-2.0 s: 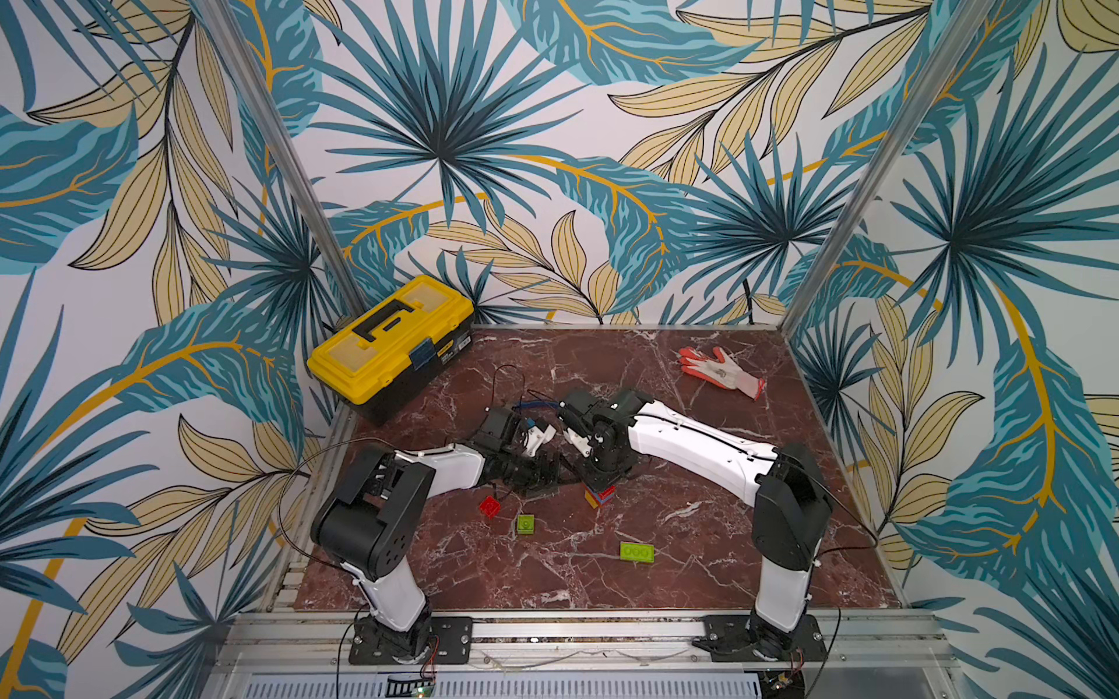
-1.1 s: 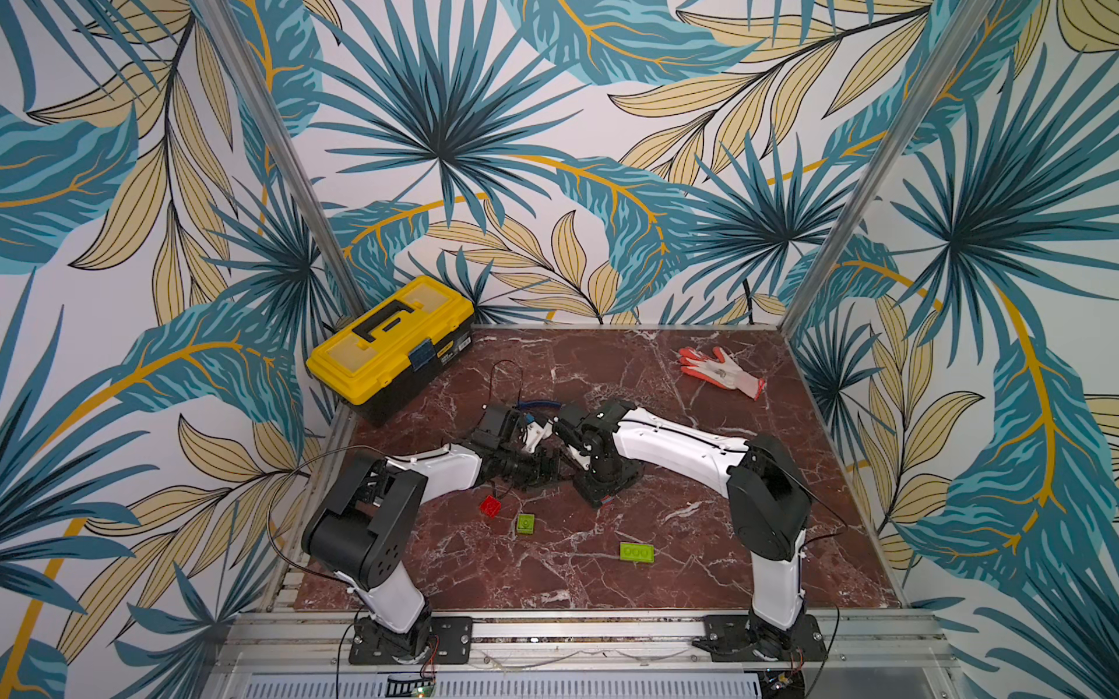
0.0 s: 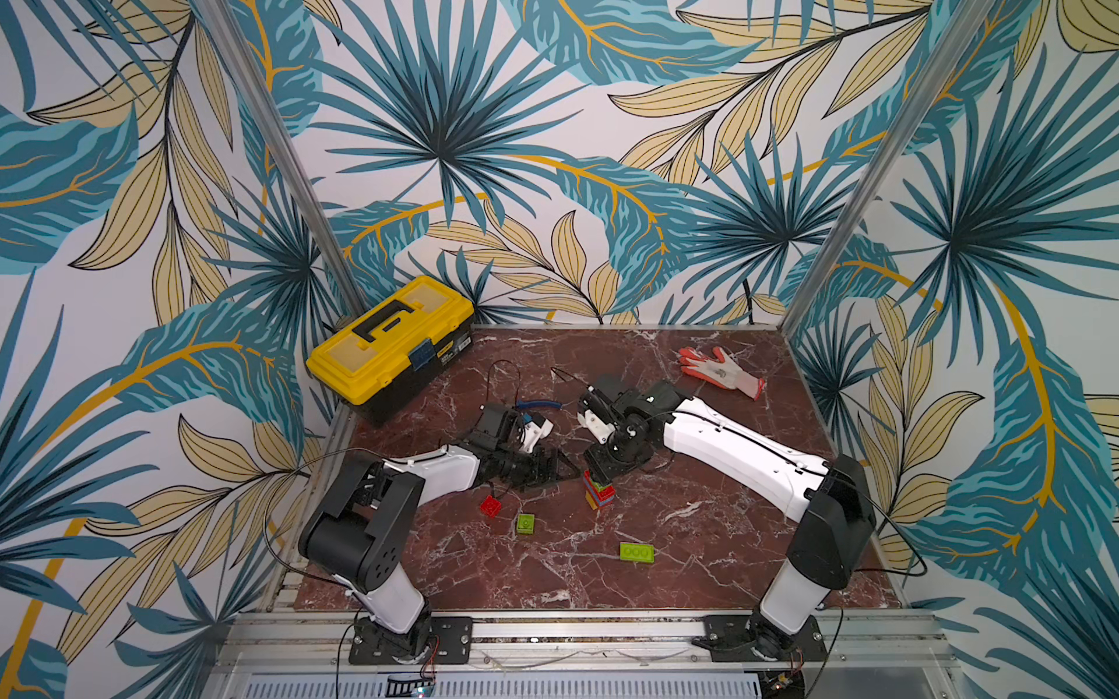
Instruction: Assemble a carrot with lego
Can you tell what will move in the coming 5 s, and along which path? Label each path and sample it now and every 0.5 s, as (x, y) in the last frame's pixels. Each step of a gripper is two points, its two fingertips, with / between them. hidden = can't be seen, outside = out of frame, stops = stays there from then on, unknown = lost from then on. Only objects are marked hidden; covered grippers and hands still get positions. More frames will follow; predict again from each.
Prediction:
right gripper: (594, 482)/(610, 474) (594, 484)/(609, 475) (594, 482)/(608, 473) (594, 481)/(608, 472) (594, 483)/(608, 474) (594, 486)/(608, 478) (595, 488)/(609, 479) (596, 488)/(610, 479) (595, 486)/(610, 476) (628, 510)/(642, 497) (655, 532)/(665, 517)

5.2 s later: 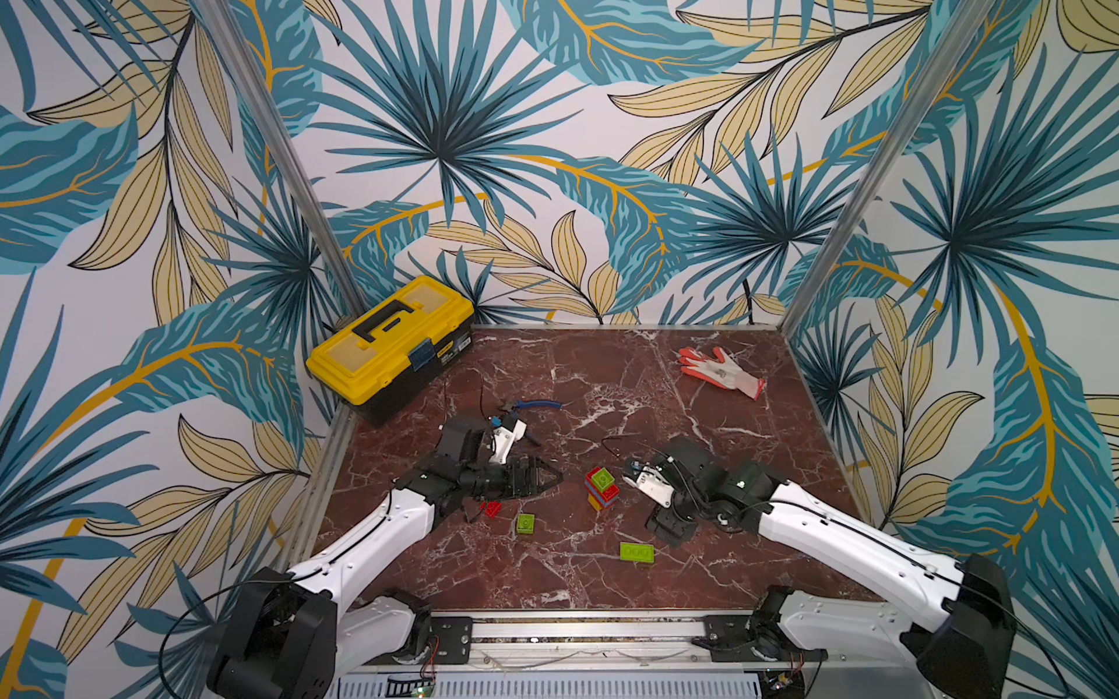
long green lego brick: (636, 552) (636, 552) (636, 552) (636, 552) (636, 550) (621, 538) hidden (605, 476) stops
left gripper: (561, 481)/(561, 475) (557, 481)/(557, 476) (553, 482)/(553, 477) (551, 481)/(551, 475) (551, 481)/(551, 475) (554, 478)/(554, 473) (564, 478)/(564, 473) (577, 484)/(578, 479) stops
right gripper: (657, 536)/(666, 521) (647, 550)/(654, 531) (636, 564)/(642, 542) (635, 563)/(640, 542) (635, 559)/(640, 542) (609, 528)/(616, 512) (590, 491)/(601, 478) (598, 482)/(612, 471) stops

